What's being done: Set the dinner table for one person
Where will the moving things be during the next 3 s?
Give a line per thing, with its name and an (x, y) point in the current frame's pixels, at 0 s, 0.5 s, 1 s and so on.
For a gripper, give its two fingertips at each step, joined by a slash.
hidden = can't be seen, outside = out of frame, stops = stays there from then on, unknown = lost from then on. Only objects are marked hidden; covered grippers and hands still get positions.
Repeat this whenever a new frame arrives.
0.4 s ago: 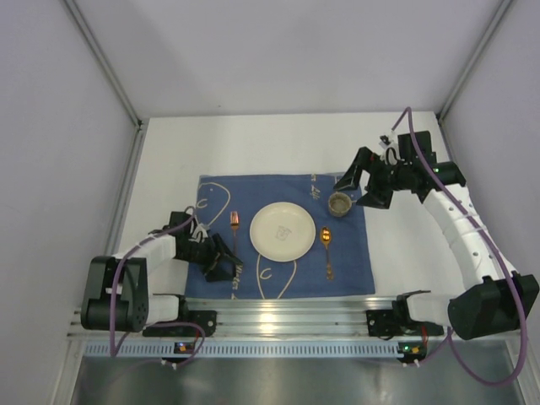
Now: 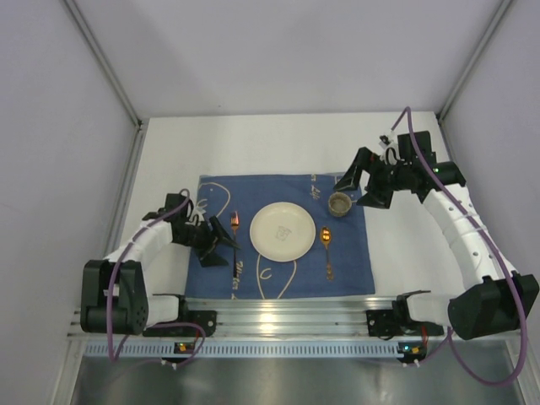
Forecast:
robot's left gripper: (228, 262)/(240, 247) (148, 185)/(174, 176) (166, 224)/(192, 214) (175, 204)/(201, 200) stops
robot's right gripper: (334, 189)/(356, 202) (342, 186)/(367, 197) (358, 191)/(383, 196) (361, 194)/(387, 198) (366, 218)/(395, 213) (372, 192)/(401, 190) (373, 191)/(402, 189)

